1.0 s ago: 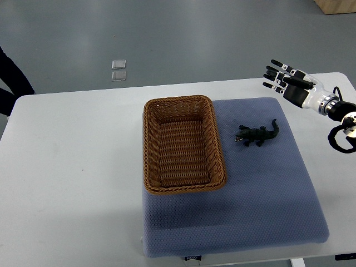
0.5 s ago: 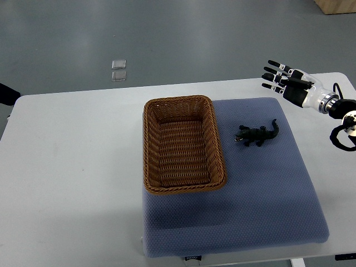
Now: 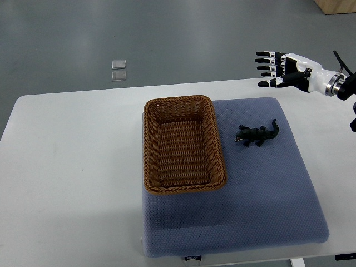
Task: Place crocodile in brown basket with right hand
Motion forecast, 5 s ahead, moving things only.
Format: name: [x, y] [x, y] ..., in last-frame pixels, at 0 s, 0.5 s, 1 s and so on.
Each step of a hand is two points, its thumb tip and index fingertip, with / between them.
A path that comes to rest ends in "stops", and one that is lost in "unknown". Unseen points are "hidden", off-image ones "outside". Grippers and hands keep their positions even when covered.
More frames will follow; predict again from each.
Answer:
dark green toy crocodile: [257, 134] [257, 134] [257, 134] [257, 134] [257, 134] [257, 134] [257, 134] [256, 133] [253, 125] [253, 122] [253, 117]
white and black robot hand: [259, 85]/[256, 53] [260, 124]/[240, 89] [265, 131]/[240, 101] [269, 138]/[240, 112] [271, 142]/[239, 119] [268, 143]/[236, 120] [267, 143]/[234, 120] [266, 140]/[241, 126] [263, 134]/[244, 120] [261, 130]/[245, 117] [261, 125]/[245, 112]

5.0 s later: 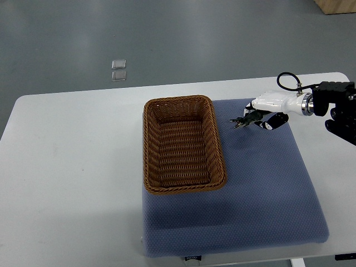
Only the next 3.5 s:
dark green toy crocodile: [253, 117] [245, 94] [200, 99] [178, 117] [184, 137] [191, 143] stops
white and black robot hand: [261, 125]/[245, 112] [253, 102]/[238, 89] [211, 105]/[193, 95] [189, 122]/[166, 113] [192, 129]/[159, 114] [205, 109]/[176, 78] [229, 90]/[214, 57] [268, 83]/[253, 63]

